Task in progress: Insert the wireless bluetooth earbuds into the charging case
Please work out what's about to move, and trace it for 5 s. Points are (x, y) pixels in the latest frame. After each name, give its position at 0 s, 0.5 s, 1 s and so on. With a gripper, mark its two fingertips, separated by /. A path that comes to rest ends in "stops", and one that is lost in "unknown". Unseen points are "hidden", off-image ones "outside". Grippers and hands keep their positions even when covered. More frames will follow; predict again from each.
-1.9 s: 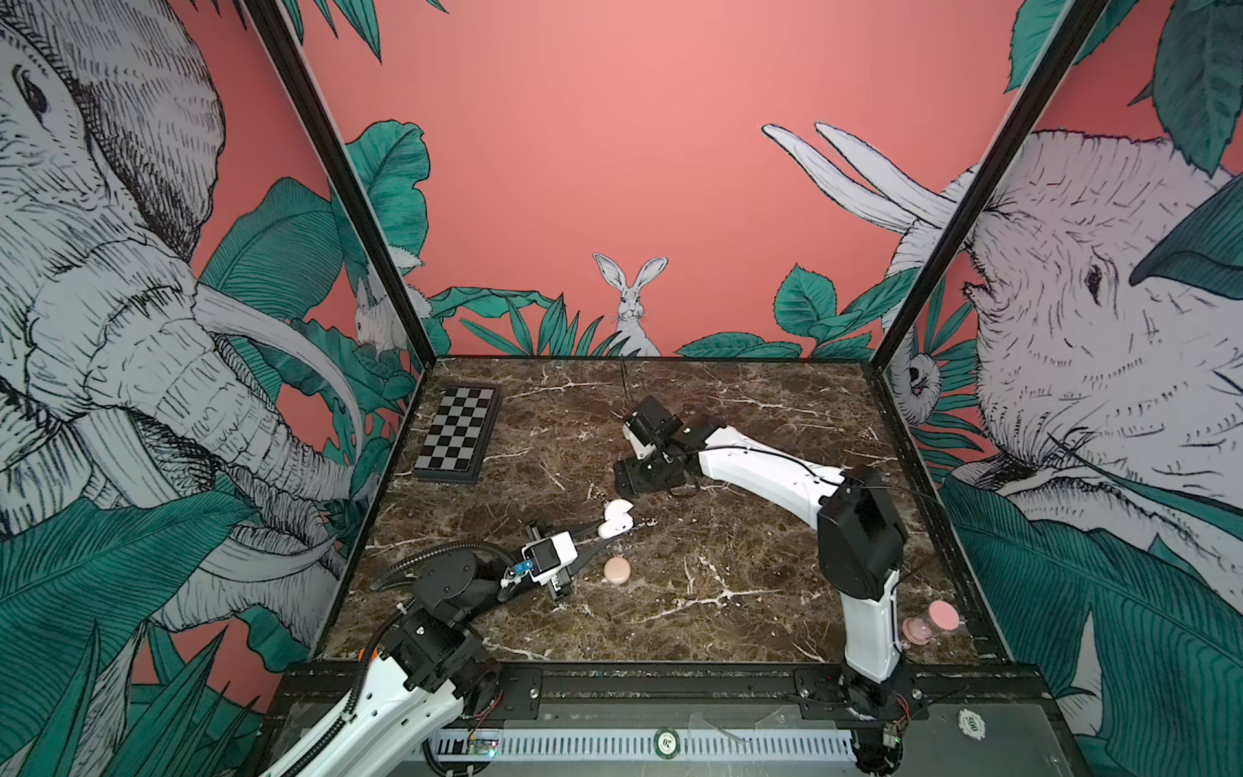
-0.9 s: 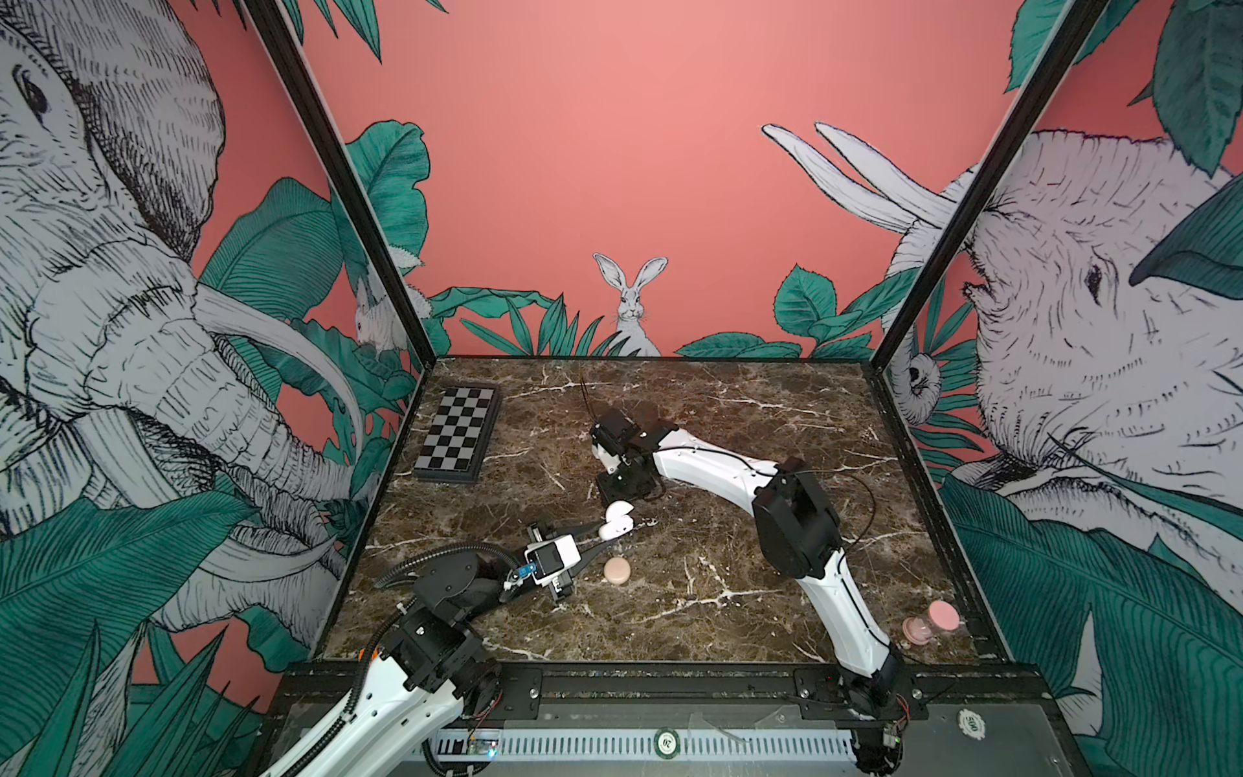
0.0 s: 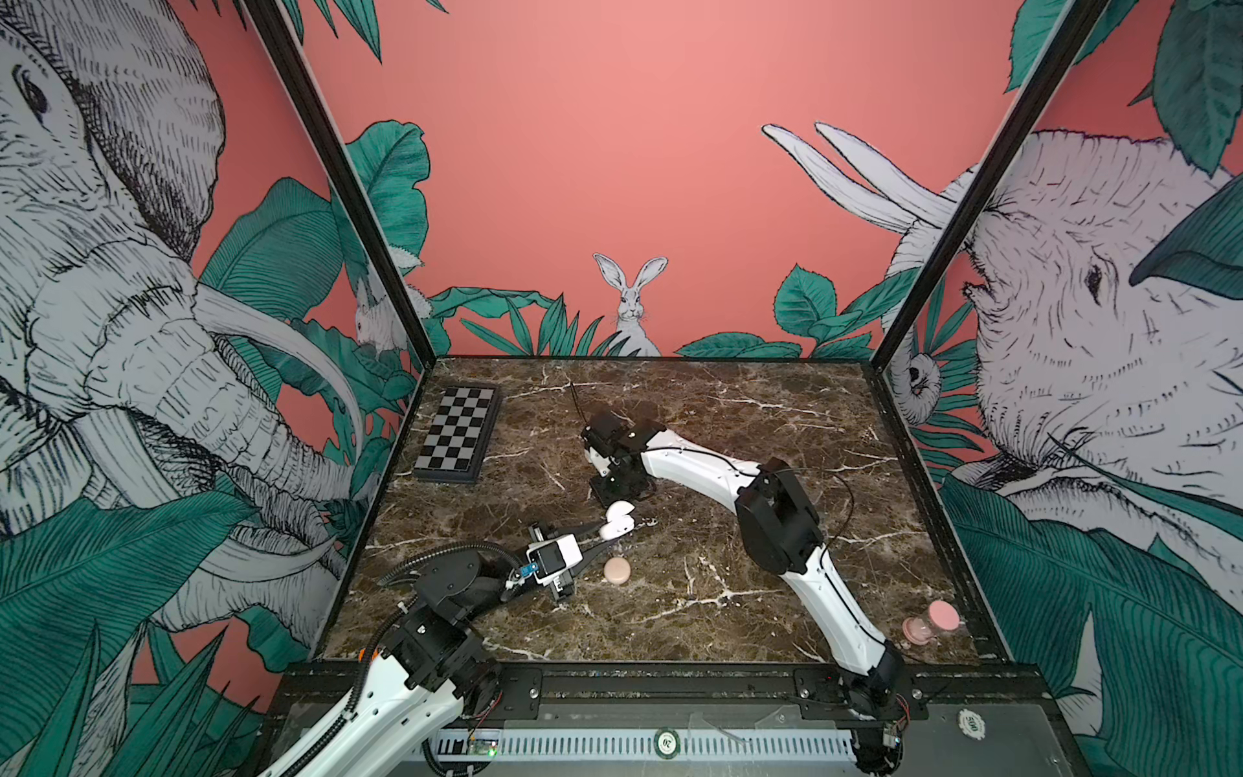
robot's right gripper: (597, 505)/(606, 501) (597, 505)/(604, 502) (600, 505)/(604, 503) (606, 507)/(609, 506) (620, 509)/(622, 508) (644, 502)/(646, 501) (656, 510)/(658, 510) (672, 517)/(674, 517) (677, 521)/(679, 521) stops

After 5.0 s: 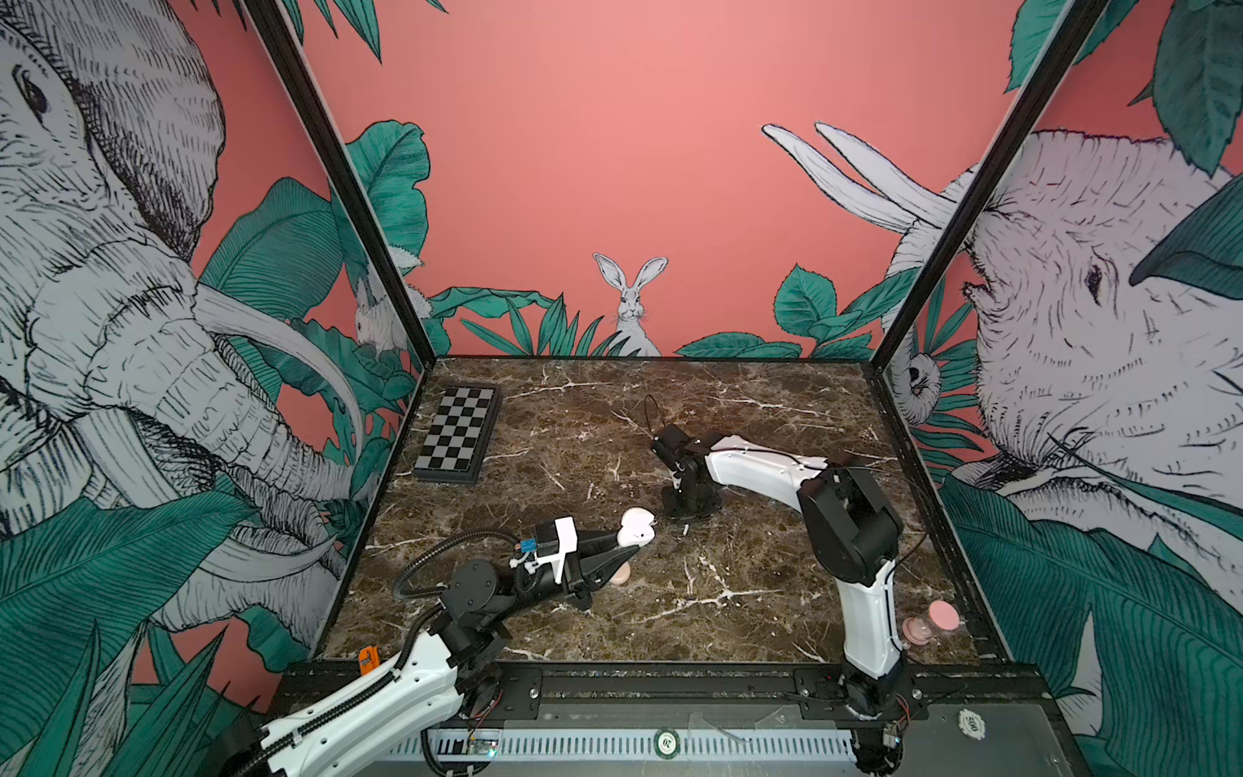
white charging case: (635, 526) (636, 528) (637, 528) (639, 528) (641, 526) (639, 517) (641, 512) (645, 509) (656, 504) (668, 493) (670, 489)
white earbud: (686, 521) (686, 521) (686, 521) (686, 521) (689, 521) (697, 517) hidden hidden hidden (692, 472) (686, 472)
robot's left gripper: (635, 534)/(639, 545) (635, 534)/(639, 545) (635, 535)/(639, 546) (637, 535)/(640, 547) (638, 534)/(642, 545) (637, 524)/(641, 534) (636, 519)/(641, 527) (641, 516)/(647, 524) (651, 513)/(657, 520) (668, 498)/(674, 504) (670, 493)/(676, 499)
robot's right gripper: (675, 522)/(684, 521) (676, 521)/(683, 521) (678, 521)/(682, 521) (679, 521)/(681, 521) (684, 518)/(686, 518) (689, 506)/(692, 506) (695, 487)/(697, 487) (697, 480)/(699, 480) (693, 464)/(695, 465) (687, 460)/(689, 460) (682, 460)/(684, 460)

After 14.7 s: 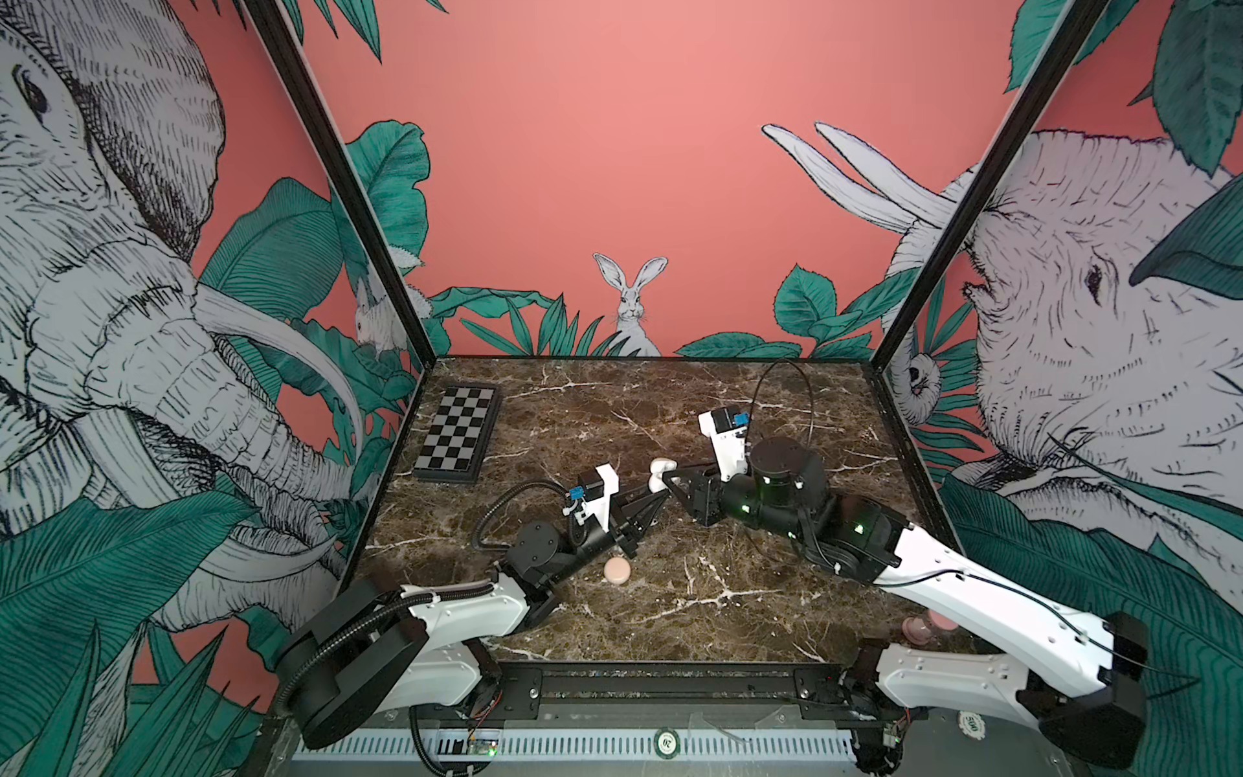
robot's right gripper: (661, 479)/(673, 474) (662, 479)/(674, 474) (662, 481)/(674, 477) (660, 483)/(672, 479) (659, 485)/(670, 481) (657, 485)/(668, 481) (654, 484)/(665, 480) (653, 484)/(663, 480) (652, 485)/(663, 481) (651, 484)/(662, 481) (675, 469)/(707, 454)

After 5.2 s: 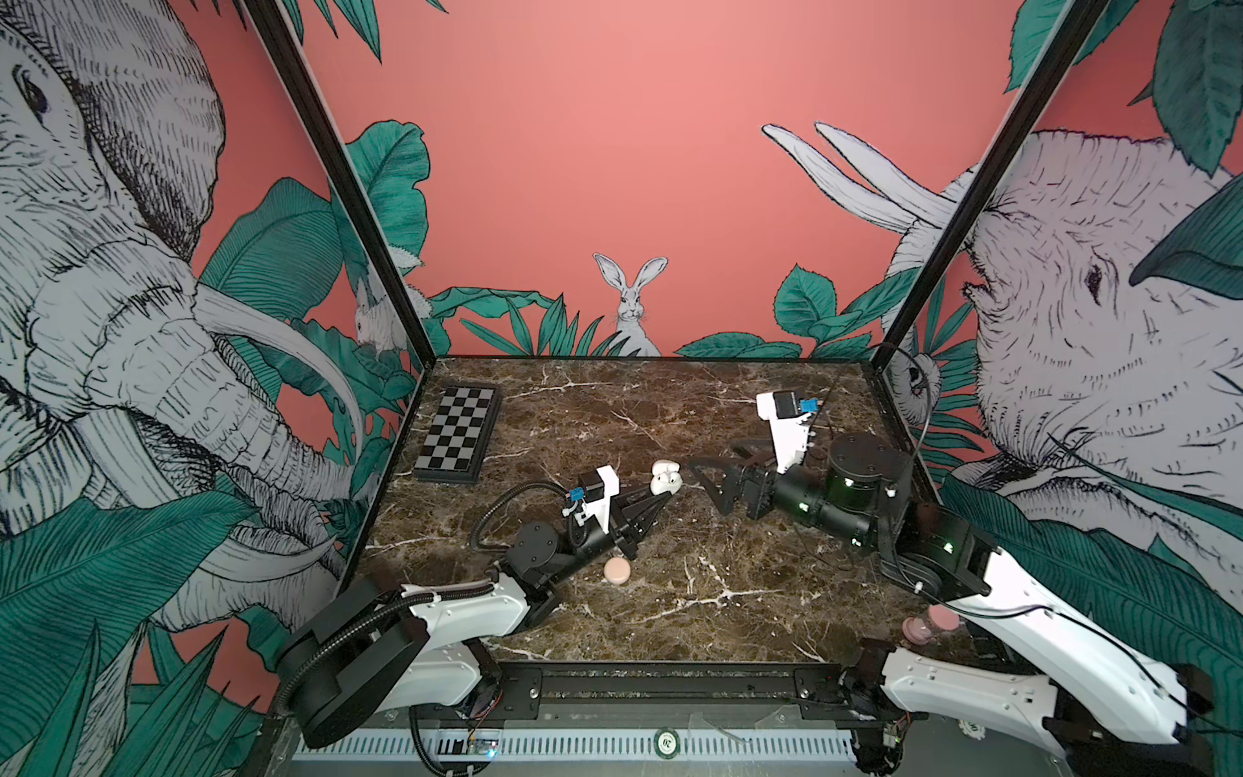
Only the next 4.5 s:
white charging case: (666, 478) (675, 480) (681, 481) (683, 482) (684, 482) (685, 485) (670, 476) (643, 481) (629, 503) (622, 517)
robot's left gripper: (663, 485)/(669, 493) (670, 489)/(675, 497) (679, 491)/(683, 499) (683, 491)/(686, 499) (683, 491)/(687, 499) (684, 491)/(688, 499) (674, 482)/(679, 488) (639, 479)/(645, 481) (628, 518)/(634, 517) (621, 523)/(627, 521)
robot's right gripper: (691, 461)/(725, 446) (732, 433)/(762, 430) (707, 457)/(718, 459) (695, 478)/(696, 475) (692, 487)/(690, 481) (704, 498)/(698, 485) (745, 477)/(750, 448) (697, 480)/(718, 478) (692, 485)/(713, 485) (691, 486)/(711, 487)

